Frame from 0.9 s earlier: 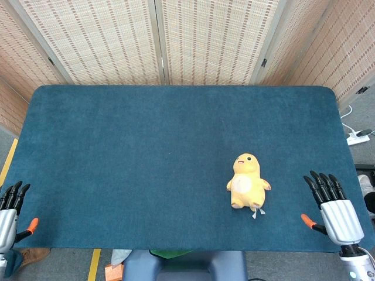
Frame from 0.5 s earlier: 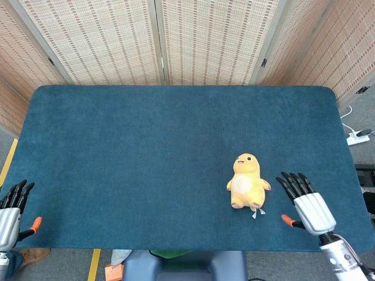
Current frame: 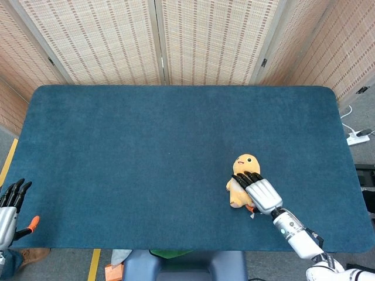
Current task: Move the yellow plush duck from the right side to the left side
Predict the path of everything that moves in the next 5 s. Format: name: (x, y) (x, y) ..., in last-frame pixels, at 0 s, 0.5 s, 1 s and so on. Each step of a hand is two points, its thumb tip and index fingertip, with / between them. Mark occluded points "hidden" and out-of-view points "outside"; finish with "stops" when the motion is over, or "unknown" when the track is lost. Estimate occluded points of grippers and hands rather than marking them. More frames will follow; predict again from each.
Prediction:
yellow plush duck: (246, 183) (214, 180) (167, 200) (168, 203) (168, 203) (168, 203) (176, 203) (174, 199) (149, 188) (87, 191) (86, 200)
left robot hand: (37, 217)/(31, 182) (37, 215)/(30, 181) (30, 212)/(22, 179) (29, 211)/(24, 180) (50, 217)/(45, 183) (123, 224)/(135, 194) (160, 230)/(184, 200) (164, 221)/(183, 194) (146, 207)/(157, 182) (86, 212)/(93, 185) (82, 218)/(91, 188)
right robot hand: (246, 205)/(232, 176) (224, 204)/(206, 183) (178, 220)/(158, 203) (185, 229)/(156, 204) (227, 230)/(203, 200) (292, 238)/(285, 199) (310, 240)/(307, 199) (311, 241)/(307, 200) (310, 242)/(305, 201) (302, 242)/(295, 201) (293, 242)/(286, 201)

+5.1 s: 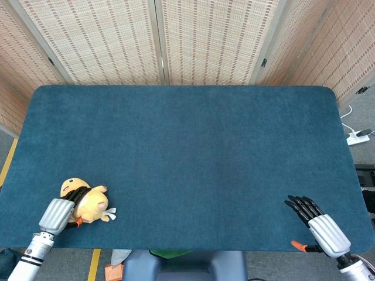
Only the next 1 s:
yellow plush duck: (86, 202) (94, 201) (97, 195)
left robot hand: (81, 220)/(91, 189) (86, 234)/(95, 196) (37, 230)/(23, 191)
right robot hand: (292, 242)/(285, 201) (290, 244)/(284, 204) (301, 229)/(305, 191)

